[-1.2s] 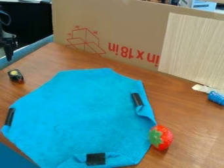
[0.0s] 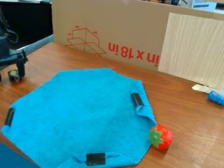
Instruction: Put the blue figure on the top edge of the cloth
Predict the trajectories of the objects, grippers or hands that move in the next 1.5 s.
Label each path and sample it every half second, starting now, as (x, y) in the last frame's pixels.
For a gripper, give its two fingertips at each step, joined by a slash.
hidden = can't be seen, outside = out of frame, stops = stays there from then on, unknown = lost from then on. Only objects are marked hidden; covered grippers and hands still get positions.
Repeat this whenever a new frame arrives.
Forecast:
small dark figure with yellow face: (16, 76) (22, 78) (36, 77) (63, 74)
black robot gripper: (22, 77)/(0, 82) (29, 81)/(12, 83) (43, 81)/(29, 83) (71, 78)/(55, 79)

